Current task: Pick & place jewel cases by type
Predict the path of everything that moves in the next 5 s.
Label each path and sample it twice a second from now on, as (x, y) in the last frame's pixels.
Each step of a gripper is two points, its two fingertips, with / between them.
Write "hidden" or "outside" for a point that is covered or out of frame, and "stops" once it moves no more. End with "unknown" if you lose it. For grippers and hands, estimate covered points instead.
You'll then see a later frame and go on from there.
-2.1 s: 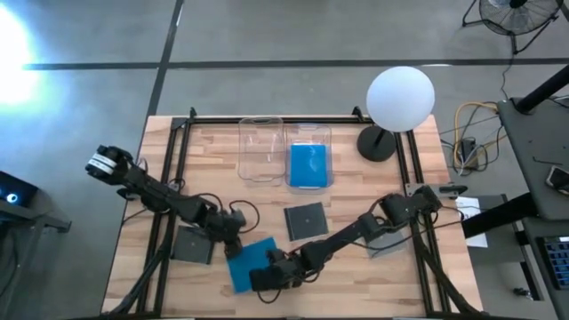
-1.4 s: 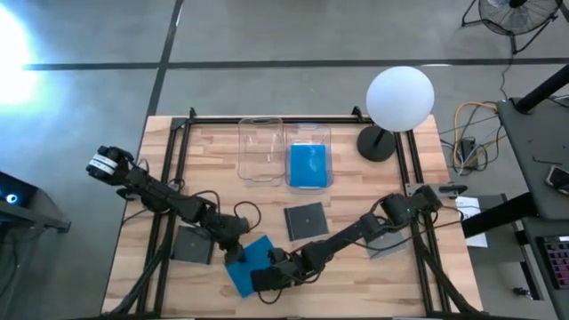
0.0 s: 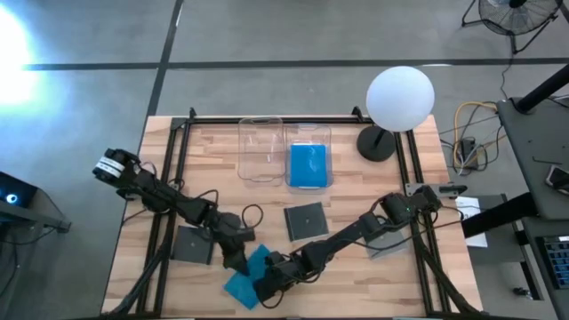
blue plastic case: (255, 276) (255, 271) (268, 252) (286, 176) (301, 151) (305, 156) (305, 164) stops
robot's left gripper: (249, 272)/(248, 276) (247, 263)/(249, 267) (257, 254)/(257, 254) (277, 168)/(277, 168) (299, 144)/(300, 144) (291, 150)/(295, 151) (260, 156)/(264, 162) (262, 206)/(266, 210) (259, 222)/(263, 225) (272, 224)/(276, 228) (281, 224)/(287, 224)
robot's right gripper: (261, 289)/(271, 285) (259, 289)/(269, 284) (289, 273)/(301, 267) (335, 269)/(348, 267) (336, 265)/(350, 263) (337, 263)/(351, 260) (332, 232)/(344, 225) (327, 233)/(338, 228) (319, 224)/(331, 223) (316, 227)/(331, 225) (316, 227)/(329, 224)

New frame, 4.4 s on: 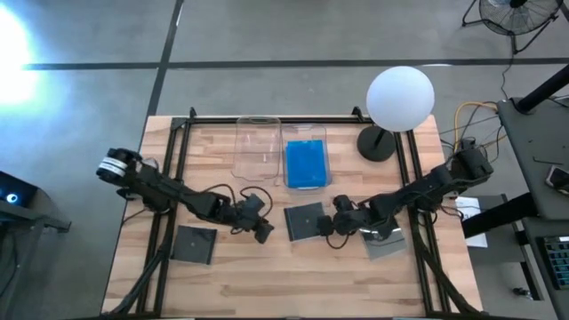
black jewel case: (306, 221) (304, 222) (302, 223) (305, 224) (310, 225) (316, 227) (313, 225) (311, 223) (311, 226) (311, 222) (303, 198)
robot's left gripper: (270, 223)/(275, 227) (279, 225)/(285, 226) (284, 224)/(289, 224) (285, 222)/(291, 223) (298, 218)/(302, 218) (301, 220)/(305, 220) (305, 222)/(309, 223) (299, 227)/(303, 228) (298, 230)/(299, 230) (297, 230)/(298, 230) (294, 206)/(295, 206)
robot's right gripper: (317, 227)/(331, 224) (316, 227)/(329, 224) (312, 230)/(324, 227) (310, 237)/(322, 234) (316, 249)/(327, 245) (315, 247)/(326, 243) (310, 246)/(321, 241) (310, 248)/(320, 243) (312, 251)/(322, 246) (324, 269)/(333, 262) (335, 281)/(344, 275)

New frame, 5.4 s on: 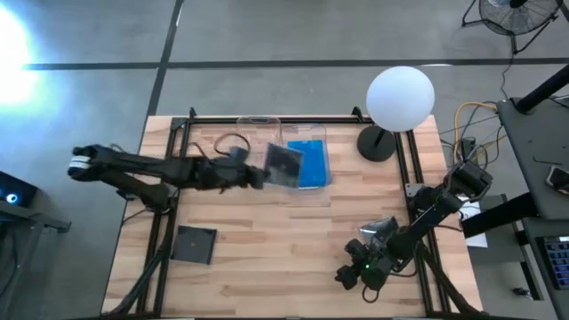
black jewel case: (284, 165) (249, 146) (255, 152) (257, 157) (258, 162) stops
black jewel case: (194, 244) (194, 244) (194, 244) (194, 244) (194, 244) (194, 244) (194, 244) (202, 243) (215, 241) (228, 239) (258, 244)
robot's left gripper: (268, 170)/(269, 170) (236, 148)/(237, 148) (246, 154)/(247, 154) (246, 154)/(249, 154) (224, 157)/(230, 160) (198, 201)/(201, 208) (184, 227)/(186, 236) (175, 234)/(176, 242) (189, 241)/(190, 249) (223, 217)/(226, 226) (204, 223)/(207, 230)
robot's right gripper: (335, 280)/(344, 274) (335, 279)/(343, 274) (334, 278)/(343, 273) (334, 277)/(343, 272) (332, 274)/(341, 269) (316, 262)/(323, 255) (310, 256)/(317, 248) stops

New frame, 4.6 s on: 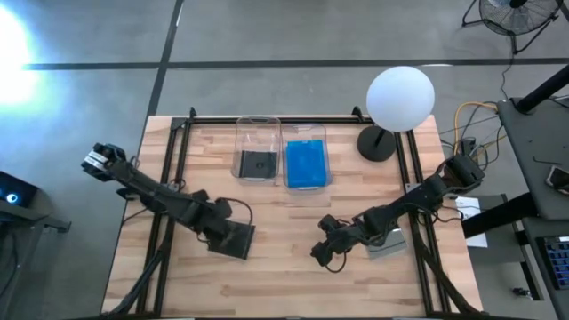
black jewel case: (231, 238) (265, 246) (298, 254) (318, 262) (310, 262) (303, 260) (296, 259) (291, 260) (284, 257) (281, 253) (281, 252)
robot's left gripper: (216, 220)/(220, 228) (207, 224)/(210, 232) (240, 227)/(243, 235) (241, 224)/(244, 231) (266, 247)/(269, 253) (273, 263)/(276, 269) (276, 266)/(278, 272) (273, 266)/(276, 272) (269, 266)/(271, 273) stops
robot's right gripper: (311, 255)/(319, 248) (311, 255)/(318, 248) (310, 252)/(319, 247) (317, 247)/(328, 244) (334, 257)/(346, 253) (325, 274)/(336, 272) (308, 267)/(318, 267) (299, 266)/(309, 265) (295, 265)/(303, 261) (297, 265)/(303, 254) (289, 254)/(298, 249)

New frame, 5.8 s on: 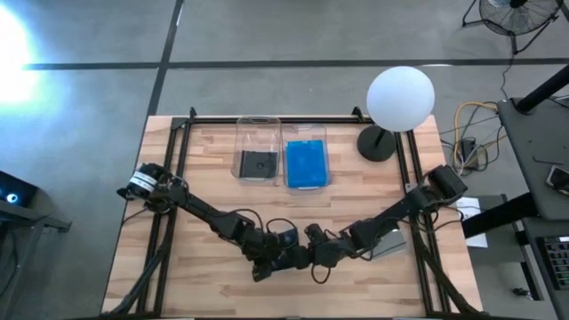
black jewel case: (281, 251) (280, 248) (281, 228) (273, 203) (265, 178) (258, 160) (259, 164) (260, 167) stops
robot's left gripper: (271, 261)/(273, 269) (269, 258)/(271, 265) (247, 231)/(251, 238) (226, 192)/(228, 196) (211, 166)/(213, 169) (194, 150)/(195, 153) (190, 148)/(190, 151) (204, 164)/(205, 167) (207, 167)/(208, 169) (207, 165)/(208, 167) (212, 169)/(213, 171)
robot's right gripper: (287, 259)/(292, 257) (289, 256)/(291, 256) (289, 237)/(290, 237) (276, 167)/(277, 167) (256, 154)/(258, 155) (252, 161)/(259, 162) (266, 171)/(279, 167) (311, 200)/(322, 190) (372, 248)/(377, 236) (384, 245)/(386, 233) (358, 252)/(359, 241)

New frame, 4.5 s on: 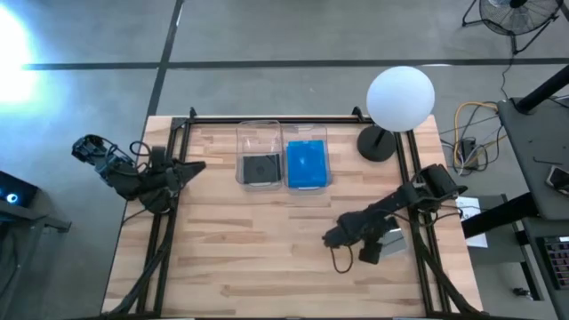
glossy grey jewel case: (383, 238) (373, 241) (354, 234) (351, 234) (325, 250) (314, 254) (313, 254) (313, 254) (313, 254) (295, 237) (294, 234)
robot's left gripper: (207, 165)/(208, 167) (212, 169)/(213, 171) (213, 170)/(214, 172) (213, 170)/(214, 172) (213, 170)/(214, 172) (218, 176)/(219, 177) (235, 218)/(236, 224) (255, 232)/(255, 233) (268, 240)/(268, 240) (272, 231)/(274, 234) (272, 231)/(277, 232)
robot's right gripper: (384, 245)/(386, 233) (358, 252)/(359, 241) (322, 229)/(326, 219) (360, 230)/(366, 222) (336, 241)/(342, 234) (315, 236)/(319, 228) (340, 266)/(344, 256) (341, 280)/(347, 273) (323, 263)/(329, 262) (305, 249)/(316, 249) (299, 236)/(311, 236)

